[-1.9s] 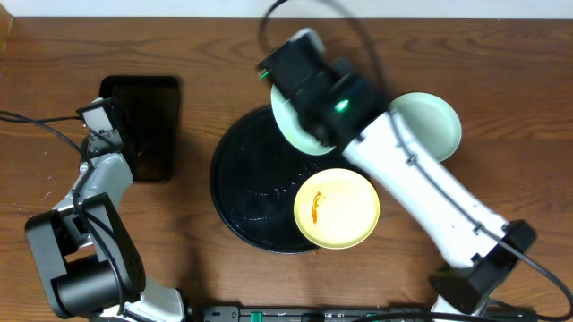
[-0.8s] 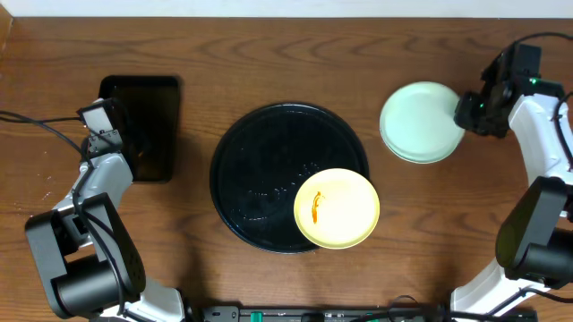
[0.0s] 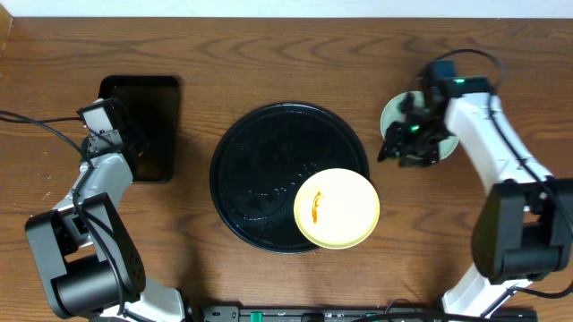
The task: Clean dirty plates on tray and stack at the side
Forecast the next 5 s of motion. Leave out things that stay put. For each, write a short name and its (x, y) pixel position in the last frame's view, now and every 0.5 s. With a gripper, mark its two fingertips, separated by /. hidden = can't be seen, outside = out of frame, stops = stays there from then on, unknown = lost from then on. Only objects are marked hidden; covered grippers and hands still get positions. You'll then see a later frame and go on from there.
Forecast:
yellow plate: (337, 208) (337, 208) (337, 208) (337, 208) (338, 211) (338, 211) (326, 216) (313, 193) (308, 172) (306, 164) (303, 164)
robot's right gripper: (383, 158)/(402, 163) (372, 187)/(398, 189) (358, 214)/(404, 219) (364, 230)/(399, 237) (369, 235)/(392, 240) (368, 231)/(382, 235) (369, 229)/(369, 229) (352, 185)/(352, 185) (333, 154)/(335, 154) (323, 154)/(353, 152) (336, 146)/(355, 144)

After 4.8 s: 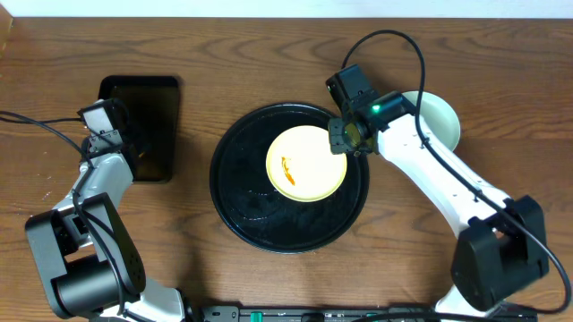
yellow plate: (306, 164) (298, 165) (289, 167) (283, 170) stops
orange sponge: hidden hidden hidden hidden hidden hidden (133, 125) (129, 121) (124, 114) (120, 109) (125, 111)
robot's left gripper: (123, 126)/(124, 125) (123, 126)/(124, 125) (123, 126)/(124, 125) (121, 122)/(123, 122) (125, 118)/(127, 117) (133, 121)/(134, 121) (126, 106)/(127, 106) (135, 120)/(137, 119) (122, 107)/(124, 106) (117, 99)/(118, 99) (112, 84)/(113, 83)
robot's right gripper: (339, 141)/(359, 139) (335, 157)/(350, 155) (331, 160)/(332, 160) (318, 165)/(318, 165) stops

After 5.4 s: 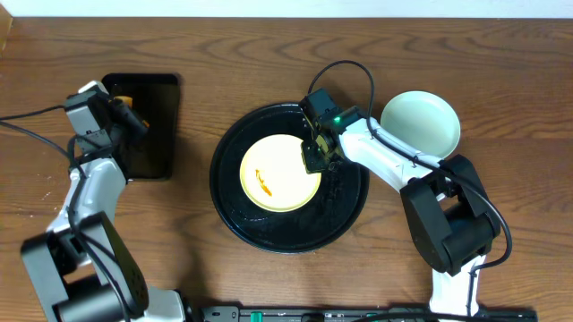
orange sponge: (129, 113) (187, 112) (255, 142) (275, 158) (275, 163) (274, 167) (273, 172) (272, 176) (254, 177) (249, 168) (256, 167)
robot's left gripper: (125, 98)/(126, 97) (170, 90)/(172, 90) (281, 126)/(283, 126) (282, 158)/(283, 158) (278, 159)/(280, 158) (280, 154)/(281, 153) (278, 163)/(280, 162) (279, 162)/(281, 161) (254, 164)/(255, 164) (253, 154)/(254, 154) (272, 151)/(274, 151)
robot's right gripper: (318, 165)/(318, 165) (318, 164)/(318, 164) (318, 164)/(318, 164) (319, 164)/(319, 164) (316, 165)/(316, 165) (307, 170)/(307, 170) stops

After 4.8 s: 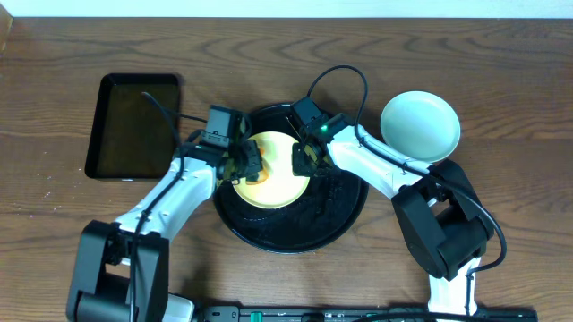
orange sponge: (253, 166) (261, 167) (256, 169) (239, 173) (238, 171) (260, 171) (273, 176) (275, 178) (273, 183) (264, 182) (250, 176)
robot's left gripper: (262, 151)/(263, 151) (278, 154)/(280, 153) (261, 151)/(262, 150) (244, 158)/(246, 157) (237, 152)/(239, 152) (266, 154)/(268, 153) (282, 161)/(283, 160) (283, 163)/(285, 162) (281, 171)/(282, 170) (279, 173)/(281, 172) (255, 175)/(257, 174)

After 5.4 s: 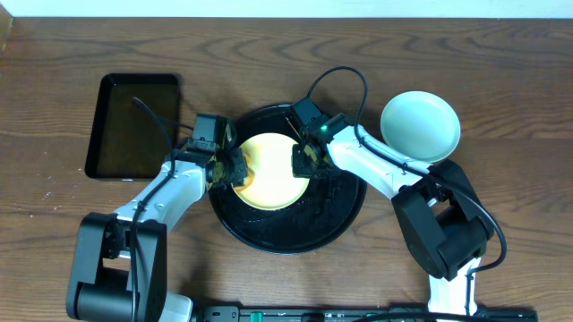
yellow plate: (270, 171) (270, 171) (270, 170) (273, 169) (290, 147) (309, 121) (321, 100) (332, 81) (341, 73) (336, 74) (317, 98)
orange sponge: (239, 172) (226, 144) (222, 159) (222, 167) (223, 168) (224, 168) (225, 168) (225, 169) (226, 174) stops
robot's left gripper: (244, 157)/(246, 157) (233, 133)/(234, 133) (226, 142)/(228, 142) (228, 151)/(230, 151) (228, 152)/(230, 151) (230, 152)/(232, 152) (230, 152)/(232, 152) (230, 152)/(232, 152) (232, 159)/(234, 159) stops
robot's right gripper: (310, 171)/(310, 171) (310, 171)/(310, 171) (305, 168)/(316, 167) (310, 161)/(321, 160) (311, 165)/(311, 165) (346, 110)/(346, 110) (347, 88)/(347, 88) (360, 73)/(360, 73) (369, 65)/(369, 65) (356, 68)/(356, 68) (337, 78)/(337, 78)

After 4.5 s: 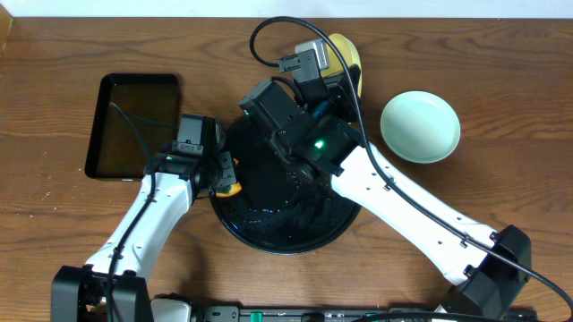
yellow plate: (336, 74) (317, 98) (311, 129) (308, 150) (338, 124) (344, 105) (344, 102) (345, 98) (346, 97) (343, 94) (339, 90)
robot's right gripper: (356, 68)/(356, 68) (337, 78)/(337, 78) (318, 96)/(318, 96) (319, 112)/(319, 112) (360, 100)/(360, 100) (410, 106)/(416, 106) (364, 96)/(401, 95) (360, 67)/(400, 65) (356, 88)/(388, 84) (371, 89)/(385, 87) (375, 87)/(375, 87)

